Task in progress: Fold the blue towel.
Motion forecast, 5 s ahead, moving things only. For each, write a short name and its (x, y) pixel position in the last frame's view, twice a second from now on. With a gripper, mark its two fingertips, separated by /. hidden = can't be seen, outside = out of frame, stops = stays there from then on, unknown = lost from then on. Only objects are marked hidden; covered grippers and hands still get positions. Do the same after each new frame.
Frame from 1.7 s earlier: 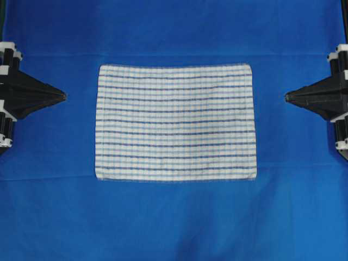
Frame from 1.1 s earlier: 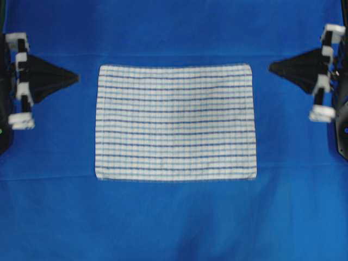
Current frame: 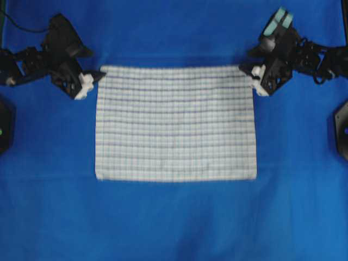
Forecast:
blue-striped white towel: (176, 123) (176, 121) (176, 119) (176, 121) (176, 131) (176, 141) (176, 145) stops
robot's left gripper: (94, 49)/(108, 74) (97, 56)/(106, 71) (102, 67)/(103, 70) (97, 56)/(99, 59) (101, 86)/(102, 89) (97, 132)/(97, 135) (95, 153)/(94, 157) (96, 153)/(96, 156) (98, 134)/(96, 165) (103, 111)/(106, 140) (102, 102)/(109, 128)
robot's right gripper: (239, 72)/(252, 50) (244, 69)/(254, 54) (246, 63)/(250, 55) (251, 53)/(256, 44) (250, 76)/(254, 67) (253, 140)/(253, 129) (255, 155)/(255, 145) (250, 158)/(251, 145) (250, 158)/(252, 127) (247, 130)/(255, 102) (244, 128)/(254, 103)

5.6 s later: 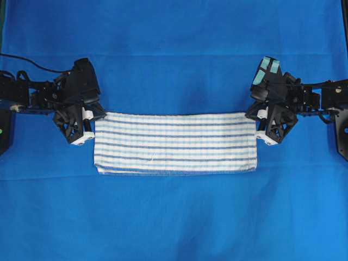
blue-striped white towel: (176, 144) (175, 133) (178, 115) (183, 102) (191, 91) (215, 94) (231, 100) (216, 106) (201, 112) (194, 114) (188, 114)
robot's left gripper: (101, 115)/(101, 117) (101, 110)/(101, 113) (96, 106)/(97, 108) (118, 139)/(118, 142) (173, 168)/(173, 172) (224, 175)/(224, 178) (252, 177)/(252, 180) (199, 177)/(198, 180) (188, 175)/(188, 178) (183, 156)/(180, 189) (140, 141)/(137, 174)
robot's right gripper: (248, 119)/(251, 111) (248, 111)/(251, 102) (261, 99)/(264, 90) (239, 65)/(243, 56) (212, 22)/(217, 14) (216, 19)/(222, 10) (225, 23)/(231, 15) (185, 34)/(189, 25) (181, 35)/(186, 26) (177, 45)/(191, 18) (207, 51)/(220, 23)

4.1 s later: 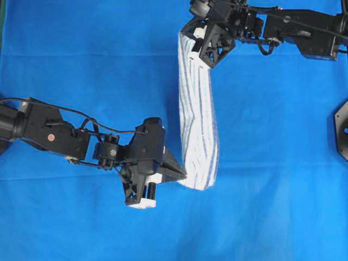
blue-striped white towel: (198, 113) (193, 114) (187, 114) (184, 115) (184, 115) (184, 115) (184, 114) (184, 114) (184, 110) (185, 102) (185, 104)
robot's left gripper: (189, 174)/(188, 177) (176, 154)/(173, 188) (134, 132)/(132, 165) (122, 101)/(123, 133) (129, 77)/(133, 107) (152, 32)/(164, 57) (154, 25)/(167, 46) (159, 36)/(164, 44) (163, 39)/(164, 42) (167, 18)/(168, 21) (168, 31)/(169, 34)
robot's right gripper: (181, 36)/(186, 27) (180, 45)/(194, 18) (214, 58)/(227, 29) (234, 106)/(239, 73) (230, 89)/(238, 58) (207, 49)/(219, 24) (202, 52)/(213, 29) (204, 48)/(210, 36) (205, 45)/(209, 37) (208, 26)/(213, 18) (209, 35)/(213, 27)

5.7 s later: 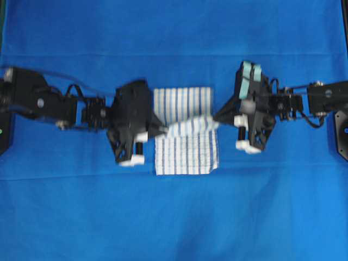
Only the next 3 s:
robot's left gripper: (168, 128)/(168, 132) (166, 160)/(165, 163) (167, 154)/(166, 166) (165, 146)/(163, 170) (130, 130)/(125, 158) (69, 108)/(63, 137) (53, 104)/(48, 132)
robot's right gripper: (216, 122)/(217, 112) (219, 150)/(220, 140) (218, 152)/(218, 143) (212, 162)/(214, 130) (242, 148)/(240, 110) (297, 137)/(293, 97) (299, 137)/(296, 100)

